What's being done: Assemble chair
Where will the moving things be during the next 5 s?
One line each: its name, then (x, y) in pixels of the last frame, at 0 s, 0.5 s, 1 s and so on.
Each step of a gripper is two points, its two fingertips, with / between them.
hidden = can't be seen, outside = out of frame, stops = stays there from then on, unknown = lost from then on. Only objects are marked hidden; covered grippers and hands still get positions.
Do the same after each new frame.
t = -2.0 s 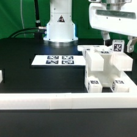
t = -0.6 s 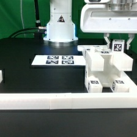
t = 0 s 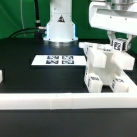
gripper: (116, 47)/(125, 49) (118, 47)/(125, 49) (117, 48)/(121, 50) (118, 48)/(121, 51) (114, 47)/(127, 52) (108, 47)/(130, 51) (107, 48)/(133, 50) (109, 49)/(132, 48) (115, 49)/(126, 49) (114, 48)/(125, 49) (114, 48)/(124, 49)

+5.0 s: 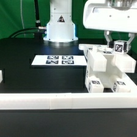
white chair assembly: (107, 67) (108, 68) (107, 68) (105, 68) stops
gripper: (114, 48)/(124, 49) (112, 48)/(120, 50) (114, 48)/(119, 50) (115, 48)/(115, 51) (115, 47)/(117, 52) (112, 48)/(128, 51) (107, 45)/(132, 47) (99, 41)/(126, 41) (94, 39)/(120, 37) (82, 41)/(106, 39) (74, 37)/(92, 34)

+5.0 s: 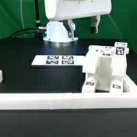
gripper: (74, 37)/(92, 34) (68, 39)/(83, 36) (64, 41)/(79, 38) (68, 46)/(82, 43) (81, 50)/(96, 46) (91, 54)/(106, 50) (96, 55)/(113, 50) (98, 55)/(114, 51) (90, 44)/(106, 40) (76, 46)/(92, 41) (81, 55)/(97, 50)

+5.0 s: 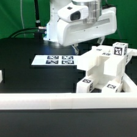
white cube nut with markers: (120, 50) (118, 50) (115, 51) stops
gripper: (81, 55)/(97, 50) (81, 57)/(98, 52) (92, 60)/(110, 55) (92, 60)/(110, 55) (91, 62)/(109, 58) (87, 63)/(105, 60) (88, 67)/(105, 64) (87, 67)/(101, 65) (86, 67)/(94, 66) (78, 59)/(86, 58) (87, 40)/(95, 38)

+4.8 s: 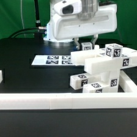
white cube nut with markers: (87, 48) (97, 37) (99, 34) (99, 37) (98, 38) (98, 40) (97, 41) stops
gripper: (82, 48)/(90, 47) (91, 37)/(100, 36) (92, 35)/(101, 34) (93, 38)/(102, 36) (92, 39)/(101, 38) (91, 41)/(100, 40) (90, 43)/(99, 42) (89, 44)/(100, 41) (84, 44)/(105, 40) (87, 46)/(105, 43) (92, 45)/(101, 44)

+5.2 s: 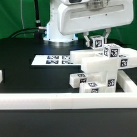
white chair assembly: (101, 68) (101, 68) (100, 68) (100, 68) (100, 68) (100, 68) (100, 68) (99, 68) (99, 67) stops
white cube nut with markers: (112, 51) (111, 51) (111, 51) (110, 51) (109, 51) (109, 51) (109, 51) (109, 51) (108, 51) (106, 51) (105, 51)
gripper: (92, 45)/(101, 44) (92, 45)/(101, 44) (93, 44)/(102, 45) (95, 44)/(103, 46) (88, 44)/(109, 46) (85, 47)/(109, 45) (88, 48)/(106, 44) (92, 47)/(101, 45) (91, 46)/(101, 45) (92, 45)/(101, 46) (92, 45)/(99, 46)

